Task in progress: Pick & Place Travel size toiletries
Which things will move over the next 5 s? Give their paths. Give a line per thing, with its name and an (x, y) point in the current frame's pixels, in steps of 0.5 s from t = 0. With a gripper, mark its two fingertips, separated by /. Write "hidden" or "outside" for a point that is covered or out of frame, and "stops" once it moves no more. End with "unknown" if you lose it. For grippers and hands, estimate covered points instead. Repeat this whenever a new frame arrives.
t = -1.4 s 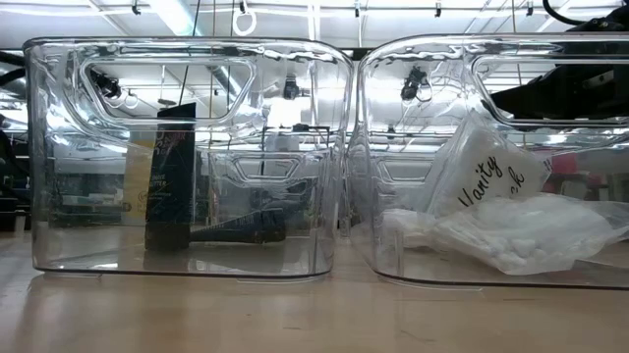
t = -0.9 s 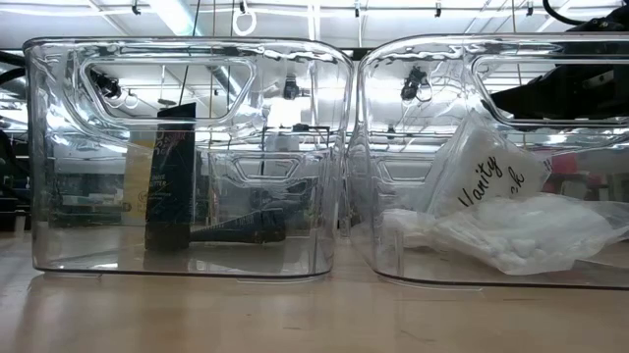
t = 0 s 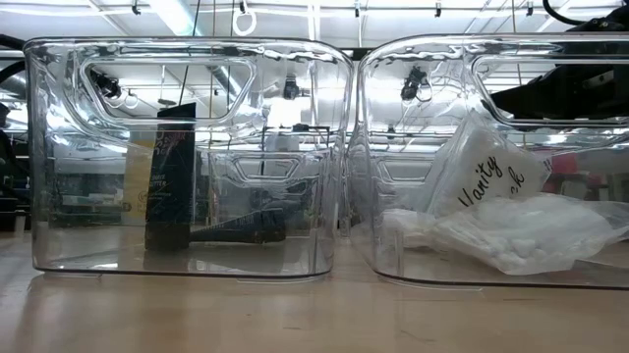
dark toiletry tube: hidden hidden hidden hidden hidden hidden (107, 6) (195, 22) (236, 47) (257, 78) (254, 100)
robot's left gripper: outside outside outside outside outside outside (55, 37)/outside (185, 65)/(166, 27) (220, 87)/(211, 59) (253, 97)/(252, 78) (252, 102)/(251, 88)

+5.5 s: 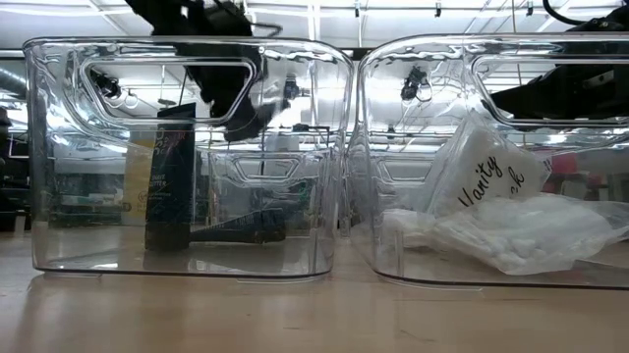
dark toiletry tube: (252, 123) (252, 151) (252, 180) (249, 208) stops
robot's left gripper: (255, 131)/(256, 118) (266, 167)/(270, 155) (266, 171)/(272, 159) (265, 171)/(272, 159) (262, 134)/(267, 118) (266, 117)/(265, 97) (243, 89)/(221, 57) (148, 21)/outside outside outside outside

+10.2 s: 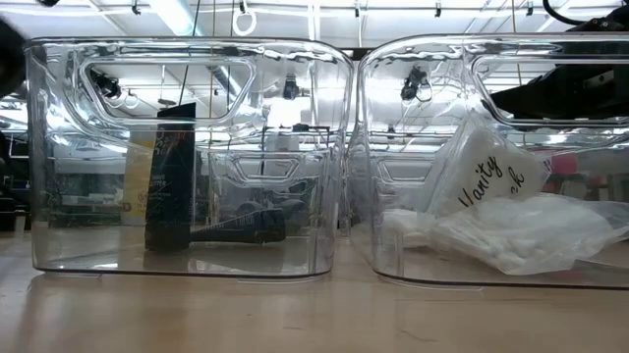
white plastic toiletry packet: hidden hidden hidden hidden (182, 9) (246, 15) (301, 29) (335, 24) (368, 20) (385, 39) (402, 62)
robot's left gripper: outside outside outside outside outside outside outside outside outside (399, 3)/(399, 3) (404, 11)/(404, 11)

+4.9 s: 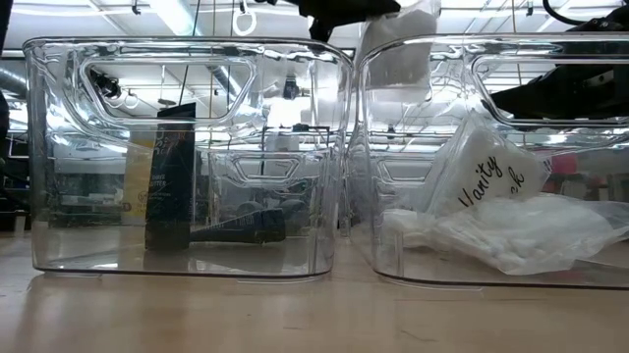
white plastic toiletry packet: (398, 55) (420, 88) (425, 117) (425, 199) stops
robot's left gripper: (398, 12)/(398, 12) (424, 45)/(424, 45) (428, 55)/(430, 50) (419, 75)/(429, 53) (424, 35)/(429, 13) (402, 12)/(403, 4) (390, 27)/(390, 26) (309, 59)/(308, 59) (218, 83)/(217, 83) (156, 88)/(156, 88) (143, 74)/(143, 74)

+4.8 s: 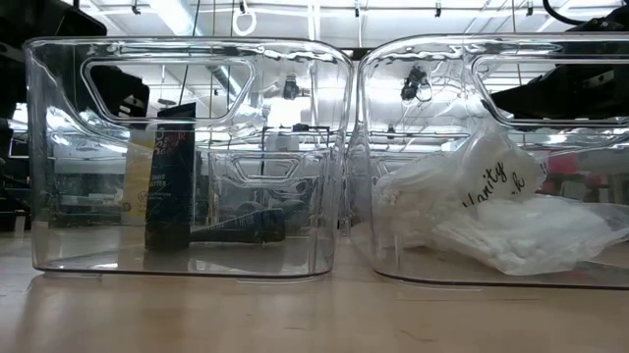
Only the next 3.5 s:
robot's left gripper: (141, 84)/(140, 84) (150, 81)/(150, 81) (156, 73)/(152, 70) stops

